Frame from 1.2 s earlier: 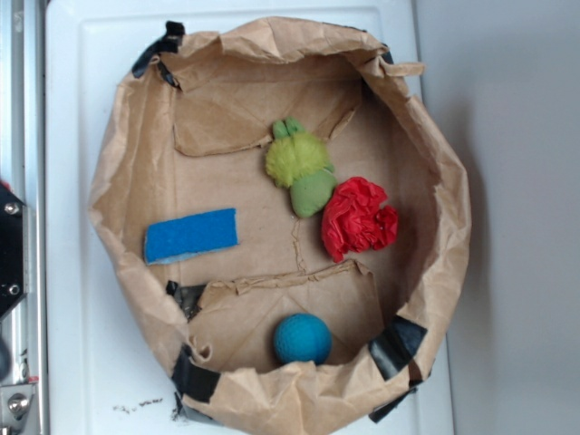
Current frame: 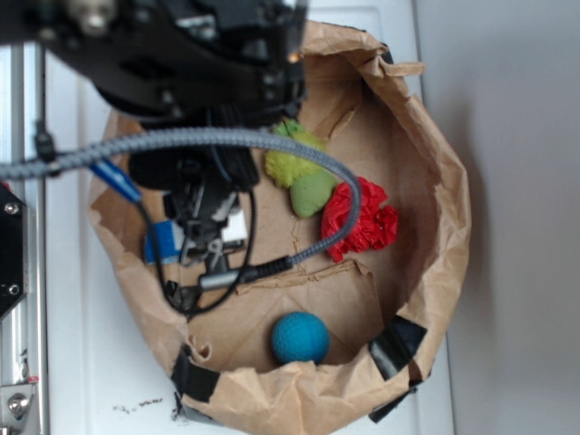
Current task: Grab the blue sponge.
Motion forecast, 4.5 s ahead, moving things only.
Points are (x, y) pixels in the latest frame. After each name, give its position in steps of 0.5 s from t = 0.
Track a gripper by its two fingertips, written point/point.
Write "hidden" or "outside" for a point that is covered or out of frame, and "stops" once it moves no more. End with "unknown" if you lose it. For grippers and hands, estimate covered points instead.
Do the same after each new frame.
blue sponge: (191, 236) (191, 236) (191, 236) (195, 236) (199, 236) (202, 236) (203, 235) (204, 235) (208, 237) (204, 222)
teal ball: (300, 339) (300, 339) (300, 339) (300, 339) (300, 339) (300, 339) (300, 339) (300, 339) (300, 332) (292, 311)
black robot gripper: (207, 247)/(210, 192) (202, 248)/(206, 194) (201, 241)/(207, 192) (184, 240)/(190, 191) (166, 239)/(173, 190) (149, 238)/(156, 189) (185, 270)/(188, 216) (188, 279)/(190, 221) (187, 276)/(188, 216) (173, 264)/(172, 205)

